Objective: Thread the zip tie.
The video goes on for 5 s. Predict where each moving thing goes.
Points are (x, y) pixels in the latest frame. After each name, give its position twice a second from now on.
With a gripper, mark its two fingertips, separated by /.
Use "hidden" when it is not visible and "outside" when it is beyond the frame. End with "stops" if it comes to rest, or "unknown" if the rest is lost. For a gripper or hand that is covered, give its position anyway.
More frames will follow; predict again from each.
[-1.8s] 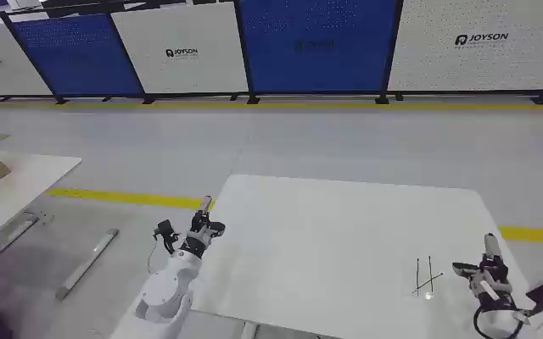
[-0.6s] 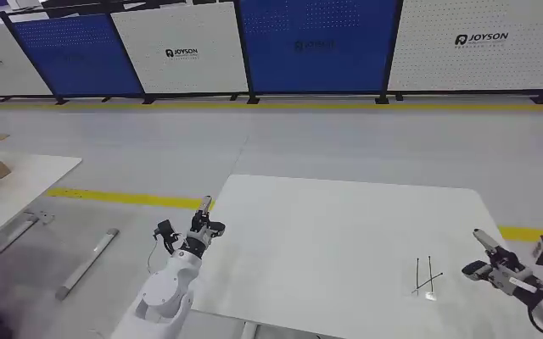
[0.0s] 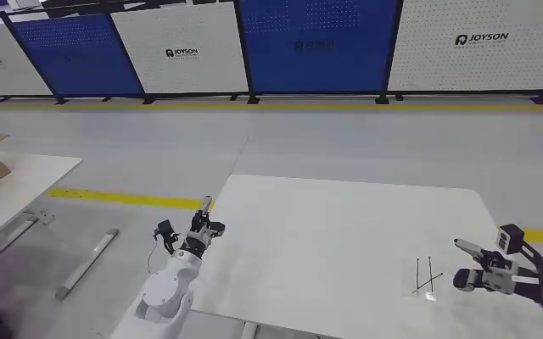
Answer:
robot's right gripper: (456, 240)/(453, 279) (464, 236)/(455, 278) (458, 244)/(459, 289) (452, 244)/(456, 286) (448, 248)/(460, 286) (446, 248)/(461, 281) (441, 251)/(456, 281) (443, 252)/(458, 283) (438, 262)/(455, 288) (431, 260)/(446, 281) (433, 264)/(443, 278)

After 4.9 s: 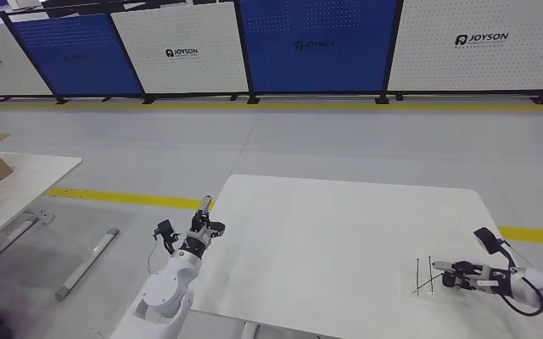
black zip tie: (428, 283) (428, 283) (428, 283) (429, 283) (432, 281) (433, 278) (427, 278) (418, 277) (410, 276) (391, 277) (369, 280)
robot's left gripper: (218, 222)/(207, 194) (218, 223)/(207, 194) (218, 223)/(207, 194) (218, 223)/(207, 194) (218, 223)/(207, 194) (218, 223)/(207, 194) (218, 222)/(207, 194) (218, 222)/(207, 194) (240, 218)/(233, 190) (255, 227)/(255, 198) (278, 246)/(285, 223)
robot's right gripper: (432, 263)/(443, 278) (434, 266)/(443, 278) (435, 267)/(442, 276) (436, 270)/(439, 274) (442, 267)/(442, 268) (447, 264)/(447, 264) (436, 259)/(436, 260) (424, 266)/(424, 266) (424, 266)/(424, 266) (424, 266)/(424, 266) (378, 269)/(378, 269)

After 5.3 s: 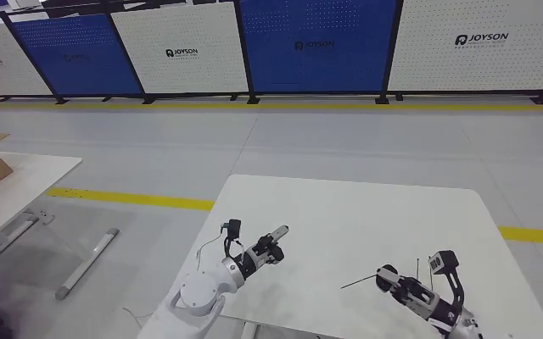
black zip tie: (360, 281) (360, 255) (355, 250) (351, 247) (347, 243) (342, 241) (333, 243) stops
robot's left gripper: (279, 248)/(287, 225) (295, 243)/(304, 224) (305, 244)/(316, 224) (316, 246)/(323, 225) (323, 249)/(332, 228) (330, 250)/(341, 228) (331, 250)/(340, 228) (332, 247)/(339, 228) (340, 238)/(342, 234) (340, 240)/(342, 236) (340, 239)/(340, 239)
robot's right gripper: (375, 270)/(375, 270) (374, 249)/(374, 249) (373, 247)/(373, 247) (362, 238)/(362, 239) (362, 238)/(362, 239) (361, 240)/(361, 240) (351, 241)/(351, 242) stops

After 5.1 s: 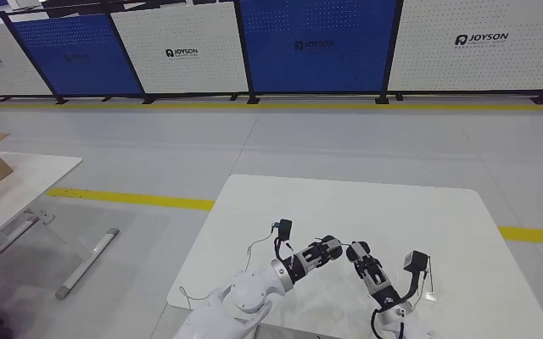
black zip tie: (334, 242) (328, 242) (321, 241) (323, 233) (321, 218) (316, 213) (322, 228) (323, 242) (316, 230) (307, 212) (303, 204)
robot's left gripper: (340, 239)/(340, 239) (338, 238)/(338, 238) (326, 239)/(326, 239) (332, 229)/(332, 229) (330, 217)/(329, 216) (316, 207)/(316, 207) (329, 225)/(329, 225) (329, 240)/(329, 240) (325, 239)/(325, 239) (320, 216)/(320, 216) (308, 196)/(308, 196)
robot's right gripper: (351, 241)/(351, 242) (357, 239)/(351, 249) (381, 238)/(362, 255) stops

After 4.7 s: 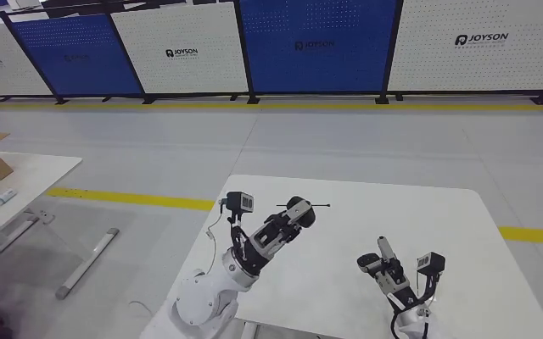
black zip tie: (303, 205) (303, 203) (319, 233) (324, 246) (326, 248) (323, 243) stops
robot's left gripper: (309, 200)/(309, 200) (309, 197)/(309, 197) (327, 228)/(327, 228) (330, 242)/(330, 242) (332, 245)/(332, 245) (331, 244)/(332, 244) (325, 238)/(325, 238) stops
robot's right gripper: (381, 238)/(362, 255) (381, 238)/(362, 255) (381, 238)/(362, 255) (381, 238)/(362, 255) (381, 238)/(362, 255) (381, 238)/(362, 255) (380, 238)/(361, 254) (392, 222)/(398, 240) (399, 211)/(404, 233) (408, 234)/(437, 244) (401, 242)/(432, 250)

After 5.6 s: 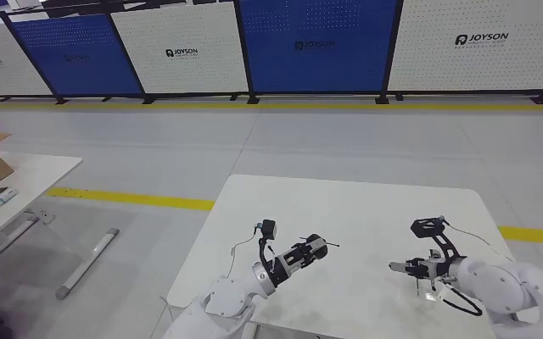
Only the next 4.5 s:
robot's right gripper: (389, 267)/(431, 260) (386, 265)/(427, 258) (394, 266)/(437, 264) (394, 268)/(439, 264) (403, 272)/(431, 270) (405, 275)/(429, 274) (405, 276)/(424, 275) (405, 277)/(423, 277) (413, 276)/(414, 276) (415, 274)/(416, 274)

